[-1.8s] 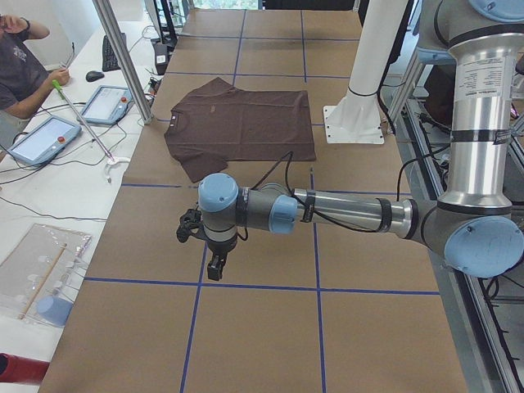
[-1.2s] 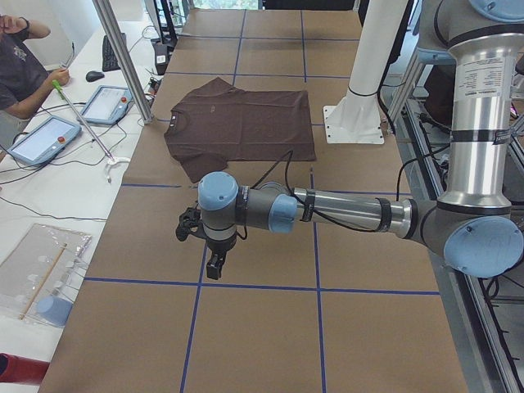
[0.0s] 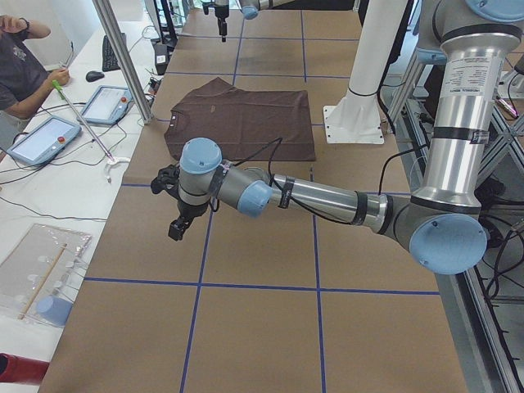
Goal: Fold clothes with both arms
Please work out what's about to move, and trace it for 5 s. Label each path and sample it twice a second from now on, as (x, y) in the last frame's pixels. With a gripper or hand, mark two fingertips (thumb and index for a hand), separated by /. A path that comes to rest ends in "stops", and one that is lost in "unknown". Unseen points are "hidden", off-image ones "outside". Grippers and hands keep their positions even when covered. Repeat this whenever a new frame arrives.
robot's right gripper: (224, 44)/(222, 38) (216, 69)/(214, 62) (217, 77)/(216, 69) (218, 81)/(217, 73) (219, 83)/(219, 75) (219, 83)/(218, 78) (218, 81)/(218, 81) (214, 82)/(214, 82) (212, 91)/(212, 91) (215, 103)/(215, 103) (215, 106)/(215, 105)

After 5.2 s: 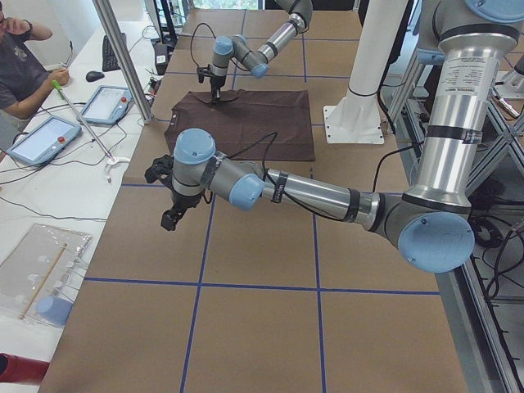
human hand on the left: (4, 27)/(2, 20) (20, 32)/(18, 26) (39, 37)/(38, 33) (62, 41)/(67, 39) (40, 36)/(42, 31) (18, 31)/(18, 24) (28, 39)/(30, 34) (39, 47)/(43, 45) (49, 55)/(55, 55) (59, 73)/(63, 75) (59, 75)/(63, 76)
human hand on the right: (63, 69)/(68, 71) (64, 69)/(68, 71) (62, 68)/(67, 70) (58, 66)/(63, 67) (33, 53)/(38, 53) (8, 41)/(14, 39) (21, 51)/(27, 50) (34, 61)/(40, 61) (47, 71)/(52, 73) (38, 102)/(43, 105) (37, 106)/(41, 109)
robot's left gripper: (172, 228)/(192, 207) (171, 226)/(191, 206) (170, 225)/(190, 205) (171, 200)/(187, 182) (190, 175)/(196, 157) (188, 174)/(193, 158) (186, 181)/(190, 166) (188, 184)/(191, 169) (191, 185)/(194, 170) stops
robot's right gripper: (214, 106)/(214, 106) (211, 107)/(211, 107) (210, 110)/(209, 104) (212, 106)/(211, 96) (220, 77)/(222, 68) (227, 61)/(228, 52) (228, 63)/(230, 54) stops

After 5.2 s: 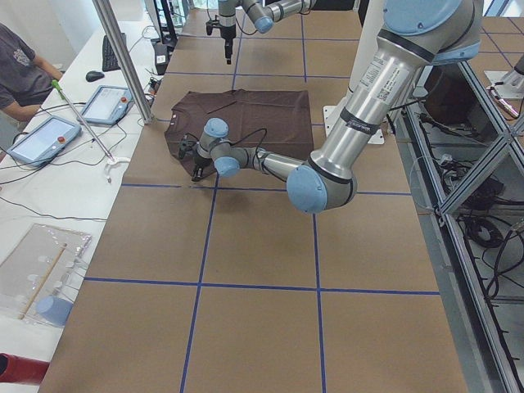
robot's left gripper: (194, 182)/(196, 171) (196, 179)/(197, 175) (197, 179)/(197, 175) (198, 173)/(198, 173) (204, 149)/(204, 149) (203, 130)/(203, 130) (205, 133)/(205, 133) (210, 129)/(209, 119) (228, 138)/(228, 122) (243, 137)/(245, 120) (245, 135)/(247, 118)
robot's right gripper: (230, 65)/(231, 56) (230, 66)/(231, 56) (230, 66)/(232, 57) (230, 66)/(232, 57) (230, 66)/(232, 57) (231, 66)/(232, 57) (231, 68)/(233, 58) (232, 68)/(233, 59) (242, 70)/(245, 63) (278, 77)/(281, 70) (296, 93)/(299, 84)

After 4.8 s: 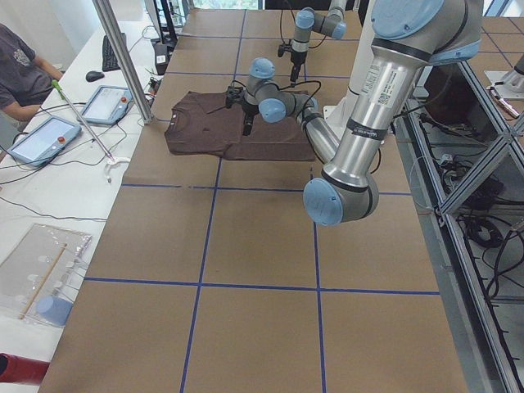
robot's right gripper: (293, 89)/(296, 81) (298, 95)/(301, 86) (299, 95)/(302, 86) (300, 96)/(303, 87) (302, 96)/(304, 89) (303, 93)/(303, 93) (303, 93)/(303, 93) (305, 90)/(305, 90) (303, 93)/(305, 88) (300, 90)/(304, 82) (304, 94)/(307, 85)

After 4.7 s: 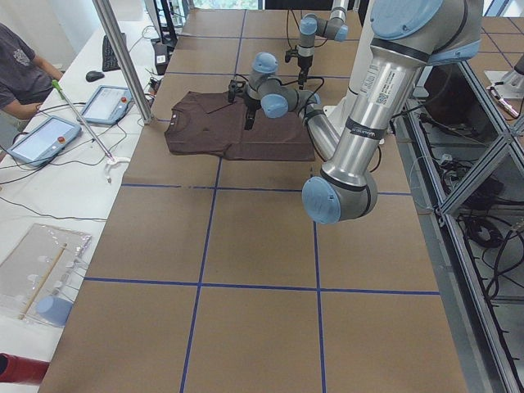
robot's left gripper: (246, 129)/(249, 112) (246, 130)/(249, 113) (246, 130)/(249, 113) (246, 130)/(249, 113) (246, 129)/(249, 112) (246, 129)/(249, 112) (249, 130)/(252, 112) (285, 138)/(281, 121) (314, 149)/(306, 134) (318, 157)/(309, 143) (317, 161)/(309, 148)

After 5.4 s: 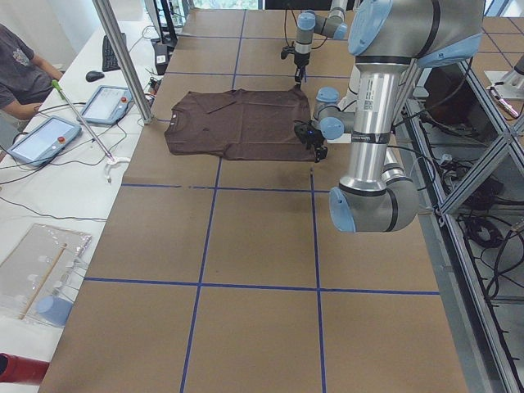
brown T-shirt: (241, 124) (241, 124) (241, 124) (241, 124) (243, 123) (253, 121) (258, 120) (258, 122) (253, 123) (245, 124) (239, 124)
robot's left gripper: (316, 162)/(308, 150) (316, 162)/(309, 152) (313, 160)/(310, 156) (312, 157)/(312, 157) (313, 152)/(313, 152) (321, 144)/(321, 144) (339, 139)/(338, 139) (332, 137)/(332, 137) (295, 138)/(294, 138) (263, 139)/(263, 139) (234, 144)/(234, 143)
robot's right gripper: (299, 89)/(299, 89) (298, 89)/(298, 88) (298, 88)/(298, 88) (298, 88)/(298, 88) (301, 85)/(301, 85) (317, 78)/(318, 78) (324, 72)/(324, 72) (315, 70)/(315, 70) (291, 70)/(291, 70) (263, 69)/(263, 69) (242, 70)/(243, 69)

